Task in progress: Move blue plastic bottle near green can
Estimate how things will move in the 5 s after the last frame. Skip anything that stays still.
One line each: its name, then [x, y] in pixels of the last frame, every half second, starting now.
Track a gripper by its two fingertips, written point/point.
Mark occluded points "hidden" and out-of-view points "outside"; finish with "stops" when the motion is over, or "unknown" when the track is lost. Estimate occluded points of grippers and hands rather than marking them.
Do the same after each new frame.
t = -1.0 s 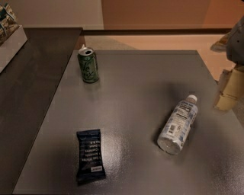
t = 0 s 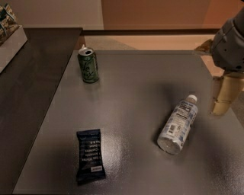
clear plastic bottle with blue label: [178, 125] [178, 125] [178, 125] [178, 125] [178, 125] [175, 121] [172, 118] [164, 112] [147, 100] [135, 90] [128, 82]
robot gripper: [194, 51]/[214, 116] [173, 62]/[210, 126] [161, 77]/[213, 133] [154, 91]/[215, 139] [151, 101]/[214, 142] [154, 104]/[202, 136] [156, 107]/[191, 130] [152, 106]/[177, 122] [137, 96]/[159, 111] [126, 84]/[144, 99] [119, 76]/[134, 90]

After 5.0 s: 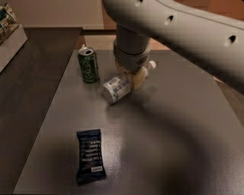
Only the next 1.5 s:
clear plastic bottle with blue label: [128, 82] [124, 78] [119, 75] [117, 73]
robot gripper: [119, 76]/[134, 90] [116, 74]/[128, 87] [113, 70]/[123, 83] [111, 68]/[121, 81]

